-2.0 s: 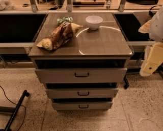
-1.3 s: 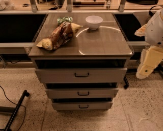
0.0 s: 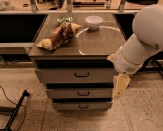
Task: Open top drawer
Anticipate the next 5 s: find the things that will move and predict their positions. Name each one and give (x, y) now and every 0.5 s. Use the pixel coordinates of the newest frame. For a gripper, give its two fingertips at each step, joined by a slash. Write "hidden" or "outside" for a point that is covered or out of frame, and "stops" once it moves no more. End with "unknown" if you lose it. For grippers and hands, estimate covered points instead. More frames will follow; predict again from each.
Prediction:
gray drawer with black handle: (81, 71) (81, 71) (81, 71) (81, 71) (81, 71) (81, 71) (81, 71) (81, 71) (81, 72) (81, 73) (81, 75)
robot gripper with yellow fingers: (107, 58)/(116, 97) (101, 65)/(108, 101) (99, 65)/(104, 99) (98, 64)/(103, 97) (98, 64)/(103, 97) (99, 64)/(103, 95) (101, 63)/(104, 93) (101, 64)/(104, 91) (102, 67)/(104, 91) (103, 70)/(104, 88) (103, 77)/(104, 81)

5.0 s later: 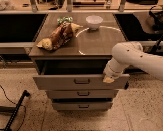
gray drawer with black handle: (81, 75) (81, 78) (81, 78) (81, 78) (81, 78) (81, 78) (81, 78) (81, 79) (81, 79) (81, 81) (81, 83)
robot gripper with yellow fingers: (103, 77)/(104, 81) (104, 81)/(105, 85) (104, 80)/(105, 85) (104, 75)/(106, 88) (104, 70)/(107, 91) (104, 67)/(107, 94) (105, 67)/(108, 95) (105, 71)/(109, 100) (105, 77)/(109, 100) (105, 85)/(107, 96) (106, 91)/(108, 96)

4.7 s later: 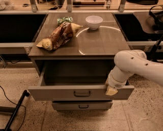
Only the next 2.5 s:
robot gripper with yellow fingers: (106, 88)/(107, 94) (106, 92)/(108, 97) (106, 93)/(108, 99) (106, 93)/(108, 99) (106, 93)/(108, 99) (106, 82)/(109, 102)

